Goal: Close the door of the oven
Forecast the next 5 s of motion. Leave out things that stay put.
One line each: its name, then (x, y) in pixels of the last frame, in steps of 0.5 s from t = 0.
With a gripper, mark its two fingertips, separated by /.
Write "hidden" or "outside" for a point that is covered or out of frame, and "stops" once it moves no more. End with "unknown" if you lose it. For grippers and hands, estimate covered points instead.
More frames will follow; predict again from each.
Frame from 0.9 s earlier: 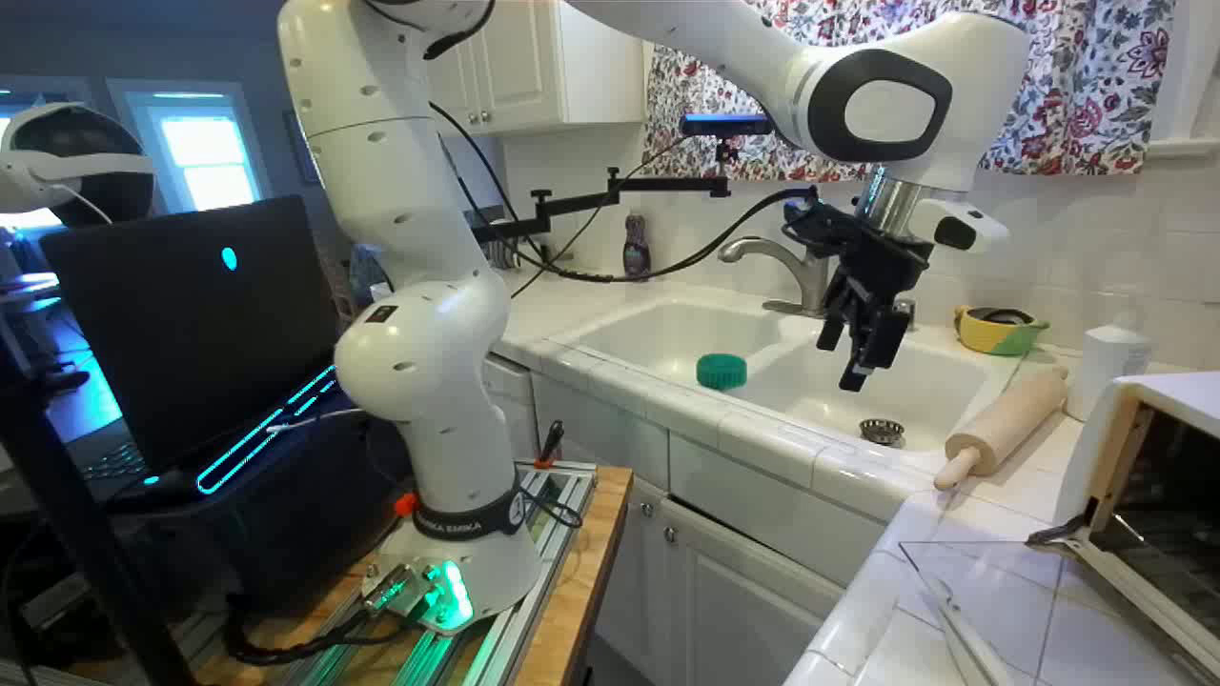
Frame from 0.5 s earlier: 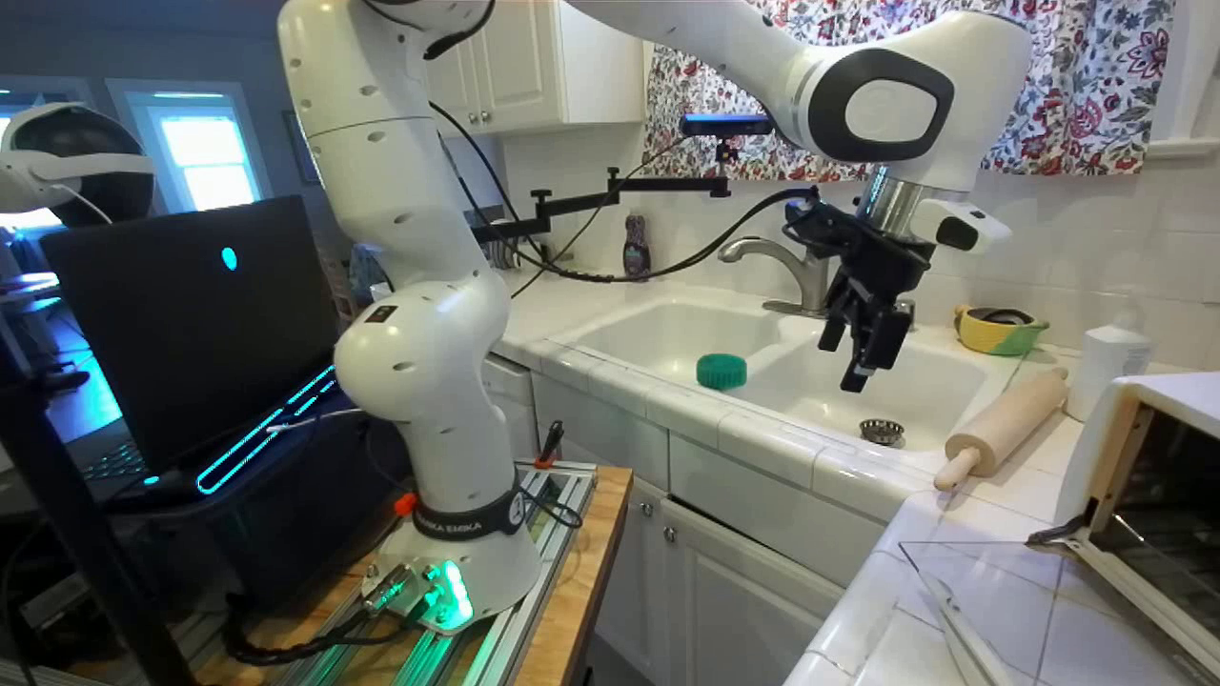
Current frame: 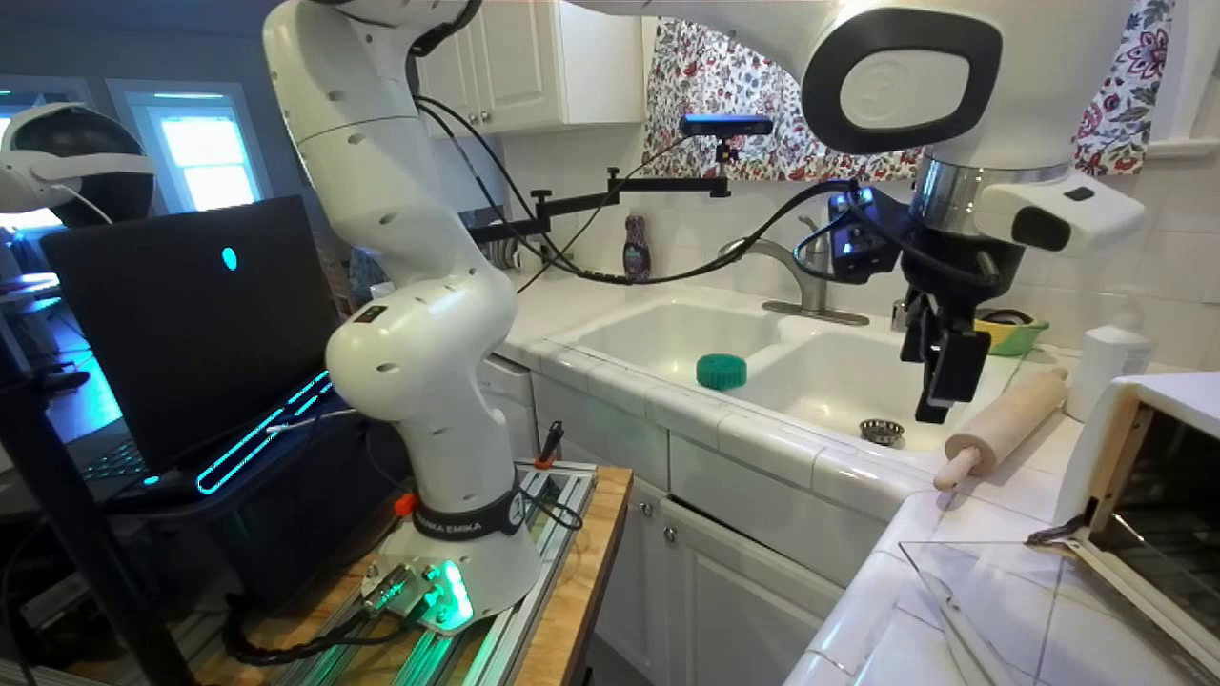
gripper: (925, 418)/(909, 365) (973, 509)/(988, 429) (1005, 587)/(1061, 490) (1026, 672)/(1111, 568) outside/(1137, 655) outside outside outside outside outside outside

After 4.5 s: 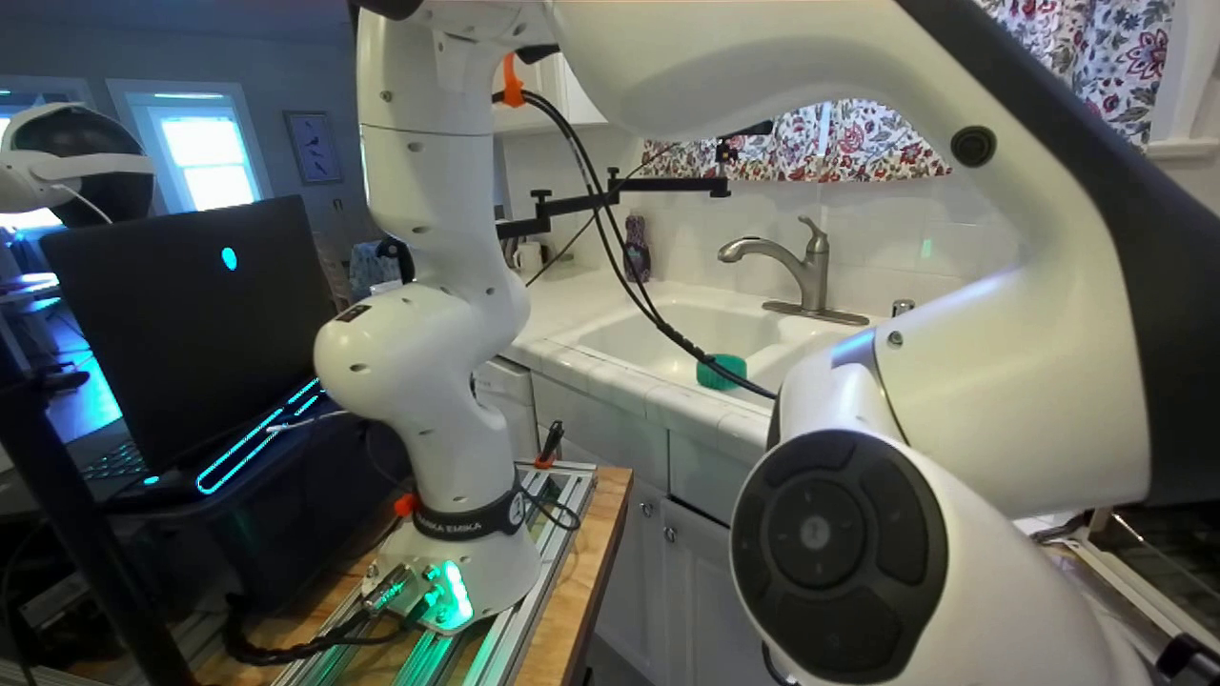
gripper: outside outside outside outside outside outside outside outside outside outside (921, 684)/(976, 589)

